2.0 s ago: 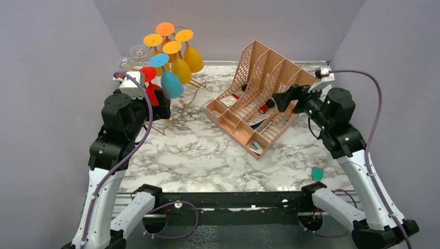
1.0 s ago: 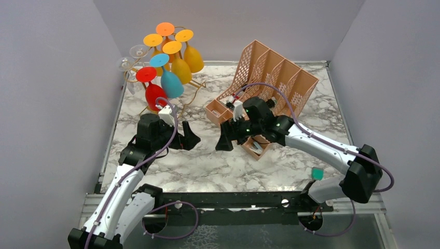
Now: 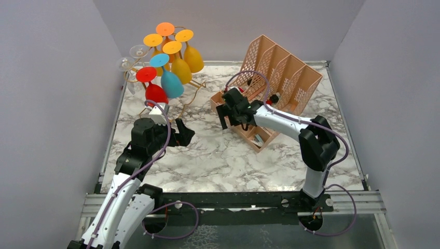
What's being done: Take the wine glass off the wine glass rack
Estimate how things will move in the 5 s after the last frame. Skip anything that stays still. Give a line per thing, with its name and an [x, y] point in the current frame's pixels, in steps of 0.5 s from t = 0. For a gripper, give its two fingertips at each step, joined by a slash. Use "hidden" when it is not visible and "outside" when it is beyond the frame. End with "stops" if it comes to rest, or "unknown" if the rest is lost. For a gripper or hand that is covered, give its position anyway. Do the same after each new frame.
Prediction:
peach desk organizer: [267, 92] [280, 81] [287, 73] [290, 71] [292, 71] [296, 69] stops
robot's left gripper: [176, 129]/[194, 131] [176, 129]/[194, 131] [176, 129]/[194, 131] [177, 130]/[195, 131] [177, 129]/[195, 131] [177, 129]/[195, 131] [166, 126]/[185, 124] [138, 94]/[159, 86] [133, 80]/[152, 72] [124, 76]/[140, 68] [132, 74]/[144, 69]
robot's right gripper: [225, 124]/[243, 118] [244, 113]/[263, 111] [269, 106]/[288, 108] [274, 97]/[293, 101] [285, 99]/[304, 103] [288, 96]/[307, 102] [270, 110]/[283, 115] [265, 117]/[274, 122] [265, 119]/[274, 124] stops

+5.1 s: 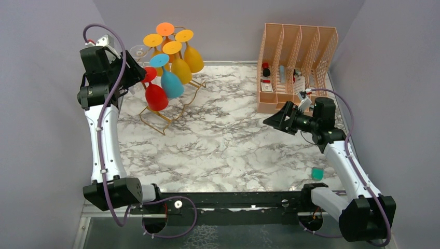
red wine glass: [153, 89] [153, 89] [152, 90] [151, 90] [149, 91] [151, 92] [163, 99] [188, 117] [218, 133] [236, 138] [239, 138]
robot's left gripper: [133, 76]/[145, 70] [137, 75]/[145, 71] [138, 74]/[142, 72] [140, 72]/[141, 71] [146, 73]/[147, 73] [151, 77]/[151, 77] [166, 87]/[166, 87] [199, 113]/[199, 113] [224, 125]/[224, 125] [240, 130]/[240, 130] [237, 131]/[243, 134]
robot's right gripper: [265, 121]/[274, 126] [265, 121]/[274, 126] [264, 121]/[274, 126] [264, 122]/[274, 127] [264, 122]/[274, 128] [264, 123]/[274, 129] [264, 122]/[273, 128] [262, 122]/[268, 127] [261, 127]/[262, 128] [248, 139]/[248, 139] [247, 137]/[247, 137]

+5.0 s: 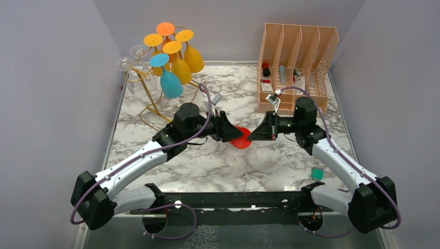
red wine glass: [239, 138] [238, 134] [235, 135] [229, 135] [231, 136] [233, 141] [237, 141] [244, 137] [254, 132] [274, 124] [276, 121]
robot's left gripper: [238, 131]/[243, 133] [239, 139]/[240, 140] [238, 146]/[238, 146] [227, 153]/[227, 153] [224, 161]/[224, 161] [223, 165]/[223, 165] [223, 167]/[223, 167] [223, 161]/[222, 173] [216, 143]/[222, 165] [198, 135]/[213, 148] [189, 132]/[207, 144]
robot's right gripper: [247, 138]/[247, 138] [247, 137]/[247, 136] [248, 133]/[250, 131] [251, 119]/[261, 117] [242, 117]/[248, 114] [239, 121]/[240, 121] [236, 129]/[236, 129] [237, 130]/[237, 130] [252, 123]/[252, 123] [275, 113]/[276, 113] [272, 112]/[272, 112]

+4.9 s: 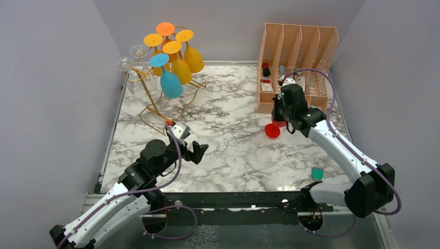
red wine glass: [277, 122] [275, 119] [272, 116] stops
robot's left gripper: [190, 133]/[208, 145] [189, 133]/[207, 144] [189, 133]/[207, 144] [190, 133]/[207, 144] [190, 134]/[208, 145] [196, 140]/[213, 146] [199, 139]/[215, 141] [204, 113]/[223, 116] [176, 68]/[194, 64] [148, 58]/[165, 54] [147, 63]/[162, 58]
robot's right gripper: [273, 112]/[274, 112] [270, 111]/[271, 111] [267, 107]/[268, 107] [264, 105]/[268, 104] [262, 104]/[273, 102] [259, 133]/[273, 130] [262, 143]/[275, 141] [263, 145]/[276, 144] [263, 138]/[278, 139] [260, 129]/[276, 129] [258, 125]/[274, 125]

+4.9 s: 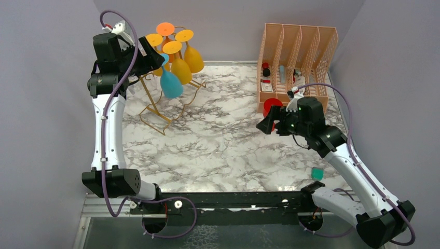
blue wine glass: [168, 77] [168, 77] [168, 77] [168, 77] [166, 75] [164, 73] [164, 74] [168, 75] [179, 85] [214, 121] [226, 131]
robot's left gripper: [147, 63]/[162, 58] [148, 66]/[162, 61] [151, 63]/[161, 59] [153, 63]/[158, 60] [153, 62]/[155, 60] [155, 59]/[156, 58] [160, 60]/[160, 60] [163, 60]/[163, 60] [176, 75]/[176, 75] [210, 114]/[210, 114] [224, 124]/[224, 124]
robot's right gripper: [258, 125]/[274, 125] [258, 124]/[275, 125] [258, 124]/[275, 124] [258, 124]/[275, 124] [258, 122]/[275, 123] [258, 122]/[274, 122] [258, 121]/[274, 122] [258, 121]/[274, 122] [256, 120]/[271, 119] [248, 125]/[256, 122] [242, 131]/[245, 129]

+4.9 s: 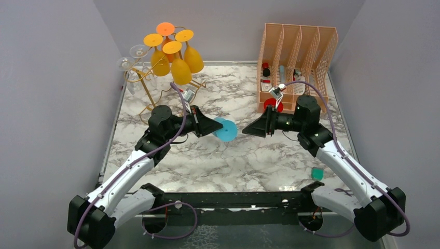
blue wine glass: [225, 130] [234, 134] [235, 135] [235, 134] [234, 138] [233, 141] [233, 143] [235, 145] [237, 146] [237, 146] [240, 141]
robot's left gripper: [222, 124]/[222, 124] [232, 128]/[232, 128] [229, 135]/[233, 138] [234, 141]/[234, 141] [227, 154]/[227, 154] [221, 165]/[221, 165] [220, 165]/[220, 165] [219, 166]/[219, 166] [219, 166]/[219, 166] [219, 164]/[219, 168] [219, 154]/[218, 171]
robot's right gripper: [243, 130]/[246, 128] [242, 132]/[242, 132] [242, 133]/[242, 133] [243, 134]/[244, 132] [248, 122]/[254, 119] [244, 116]/[253, 114] [236, 125]/[241, 124] [237, 130]/[238, 130] stops

